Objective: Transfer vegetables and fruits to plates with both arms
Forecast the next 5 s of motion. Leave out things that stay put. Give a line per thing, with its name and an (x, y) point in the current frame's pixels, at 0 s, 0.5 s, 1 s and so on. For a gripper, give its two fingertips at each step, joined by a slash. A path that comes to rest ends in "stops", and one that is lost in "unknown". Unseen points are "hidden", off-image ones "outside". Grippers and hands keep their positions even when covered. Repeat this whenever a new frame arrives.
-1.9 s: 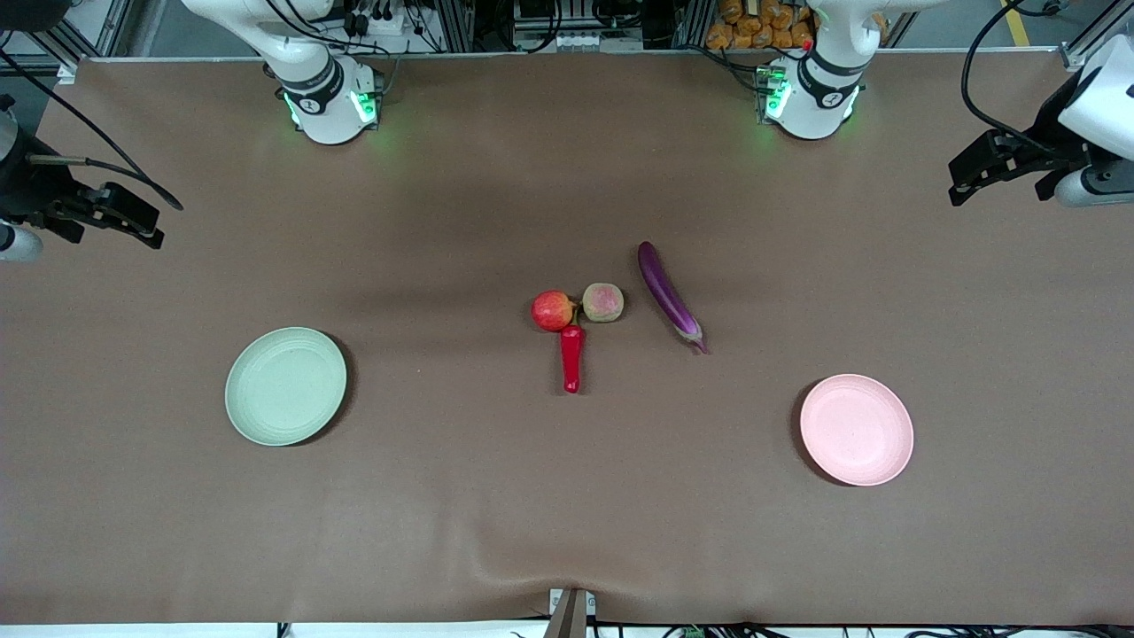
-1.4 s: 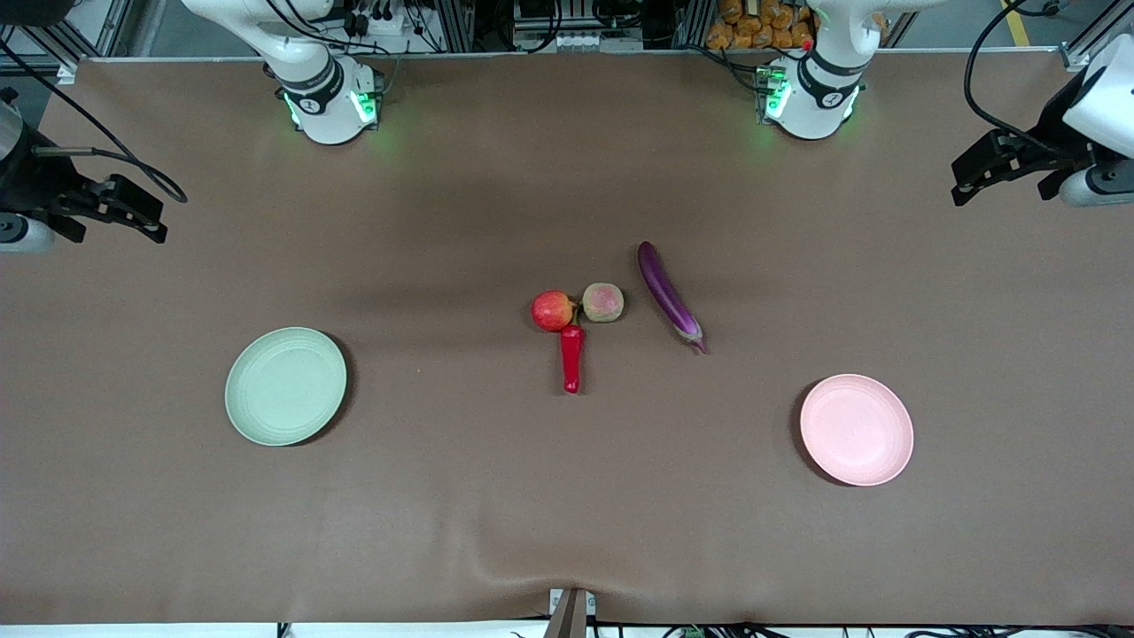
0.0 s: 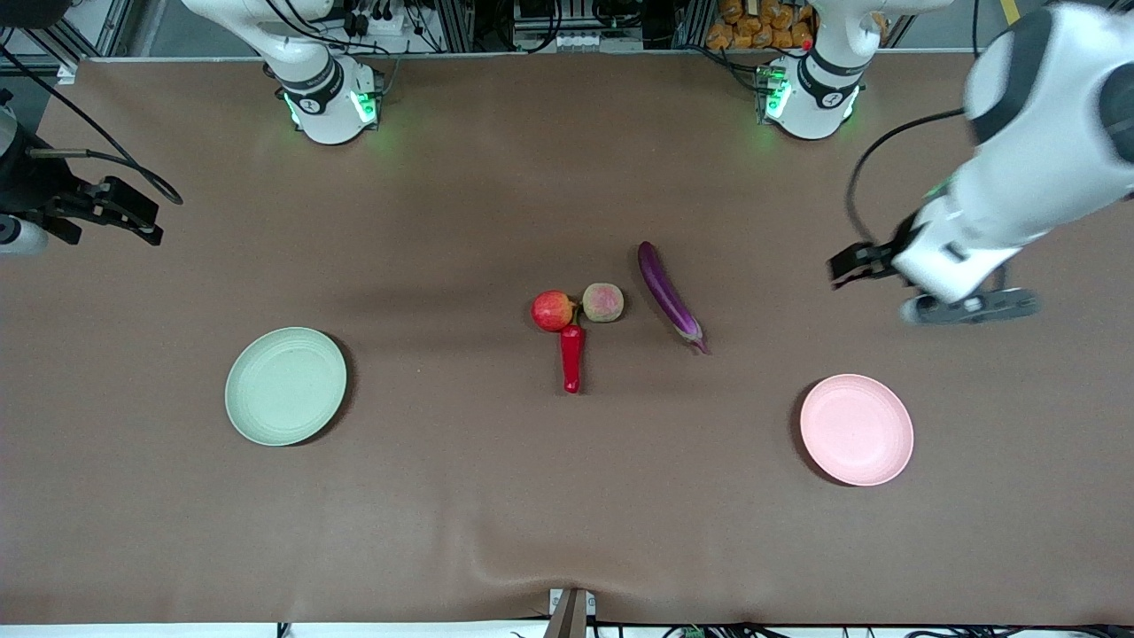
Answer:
purple eggplant: (670, 296) (670, 296) (670, 296) (670, 296) (670, 296) (670, 296) (668, 297) (663, 304) (714, 341) (795, 383) (872, 422)
robot's left gripper: (837, 284)/(902, 279) (716, 303)/(770, 294) (689, 307)/(738, 294) (667, 318)/(713, 304) (651, 318)/(695, 302) (646, 323)/(686, 305) (641, 314)/(675, 297) (649, 309)/(665, 301) (702, 348)/(719, 340) (853, 411)/(870, 402) (858, 429)/(875, 422)
robot's right gripper: (82, 238)/(157, 238) (81, 238)/(156, 239) (77, 237)/(152, 239) (77, 237)/(151, 239) (76, 237)/(151, 239) (76, 237)/(151, 239) (76, 237)/(151, 239) (76, 237)/(151, 239) (76, 238)/(151, 239) (118, 274)/(186, 274) (241, 313)/(302, 316)

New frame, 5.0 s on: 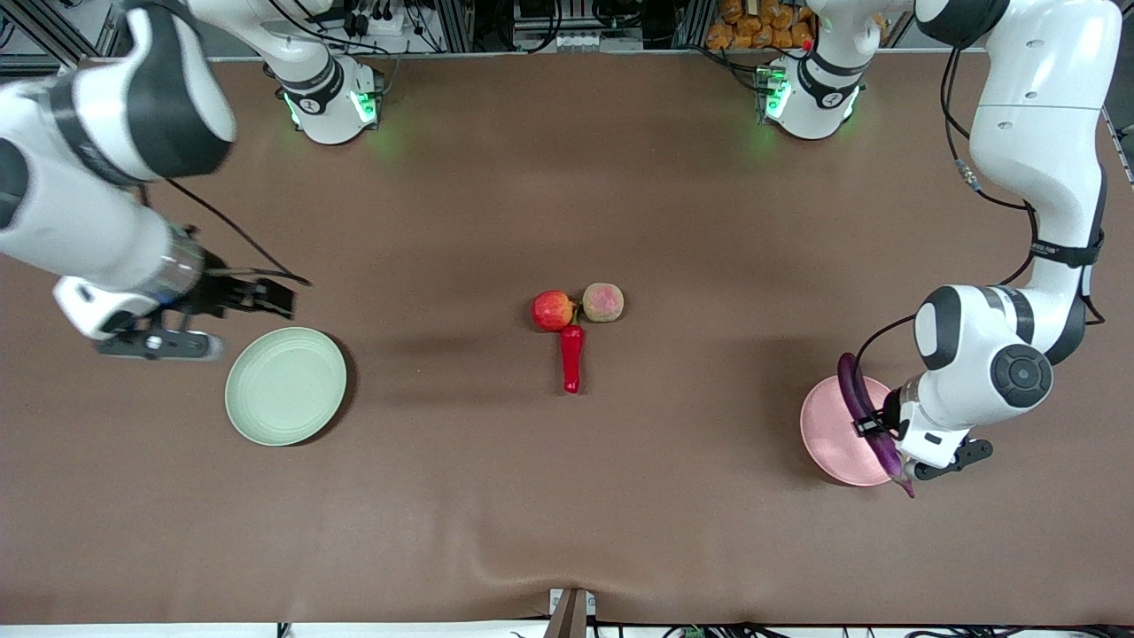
red pomegranate: (553, 310) (553, 310) (553, 310) (553, 310) (494, 330) (423, 353) (351, 370) (274, 370) (272, 360) hidden hidden
red chili pepper: (571, 354) (571, 354) (571, 354) (571, 354) (571, 354) (571, 354) (571, 354) (571, 354) (571, 354) (615, 371) (673, 394)
robot's left gripper: (859, 429)/(876, 422) (863, 426)/(880, 419) (853, 431)/(891, 415) (845, 409)/(893, 391) (743, 384)/(790, 365) (649, 368)/(697, 361) (587, 351)/(635, 354) (562, 336)/(605, 342) (553, 346)/(588, 351) (566, 348)/(583, 351) (654, 379)/(676, 378)
robot's right gripper: (230, 311)/(291, 313) (426, 313)/(472, 336) (498, 308)/(531, 341) (525, 296)/(553, 331) (542, 291)/(565, 319) (481, 311)/(506, 339) (307, 369)/(341, 392) (247, 365)/(284, 377) (247, 355)/(292, 366) (287, 369)/(332, 382) (394, 351)/(437, 375)

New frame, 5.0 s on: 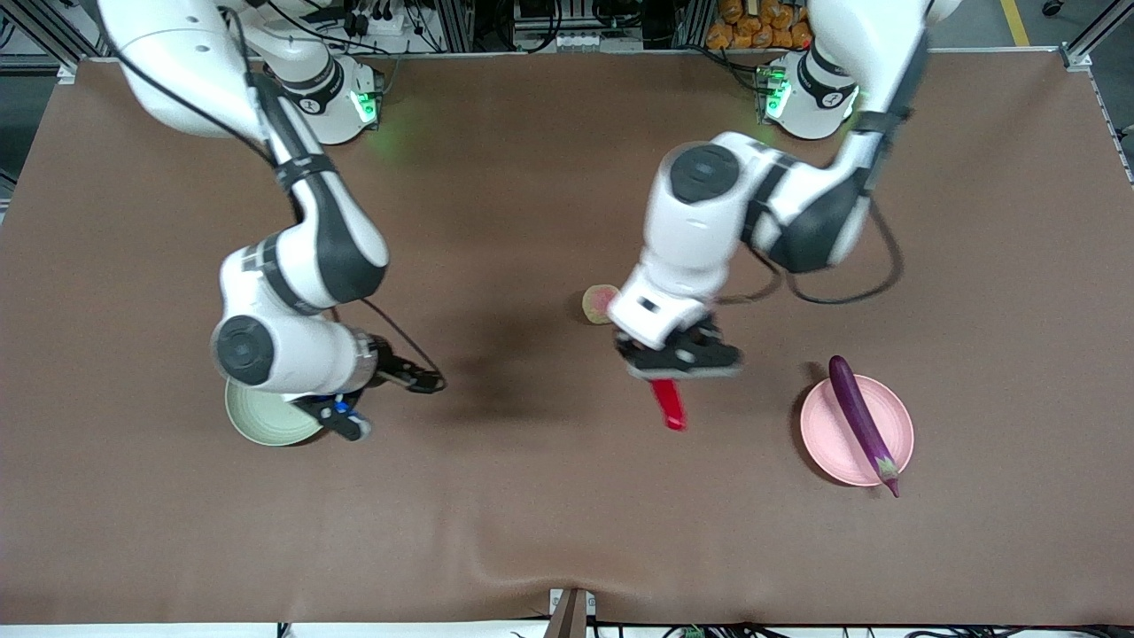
red chili pepper: (663, 390) (824, 461) (830, 459) (838, 452) stops
pale pink-green peach: (602, 301) (602, 301) (602, 301) (599, 306) (559, 330) (419, 383) (329, 396) (299, 401) stops
robot's left gripper: (642, 373)/(665, 372) (803, 445)/(823, 441) (820, 450)/(838, 445) (830, 449)/(854, 441) (854, 467)/(904, 449) (928, 446)/(985, 428) (929, 323)/(997, 306) (947, 249)/(1021, 233) (968, 232)/(1040, 215) (987, 233)/(1059, 216) (984, 271)/(1053, 255)
robot's right gripper: (386, 353)/(429, 376) (531, 301)/(570, 329) (578, 284)/(611, 314) (590, 285)/(621, 314) (558, 314)/(584, 341) (401, 367)/(433, 395) (279, 389)/(314, 408) (280, 388)/(316, 404) (249, 385)/(293, 405) (161, 361)/(216, 370) (72, 285)/(146, 285)

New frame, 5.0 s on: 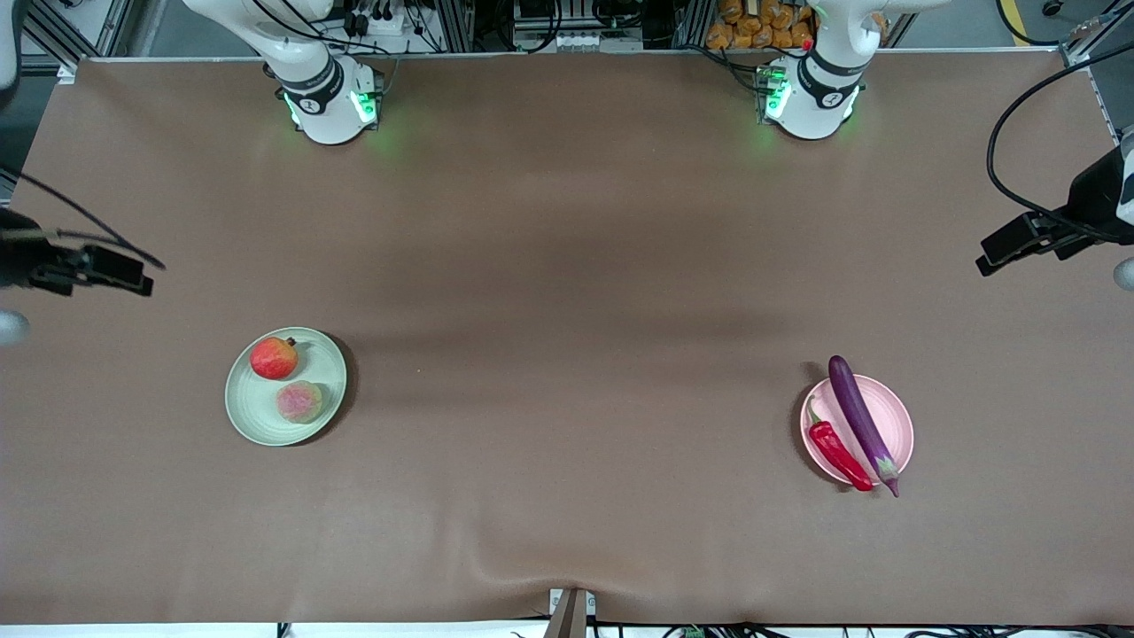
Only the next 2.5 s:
robot's left gripper: (984, 269)/(1053, 254) (1004, 268)/(1074, 253) (993, 245)/(1067, 237) (977, 227)/(1052, 222) (958, 223)/(1032, 221) (964, 209)/(1038, 206)
robot's right gripper: (75, 289)/(148, 289) (92, 240)/(163, 239) (76, 253)/(150, 249) stops

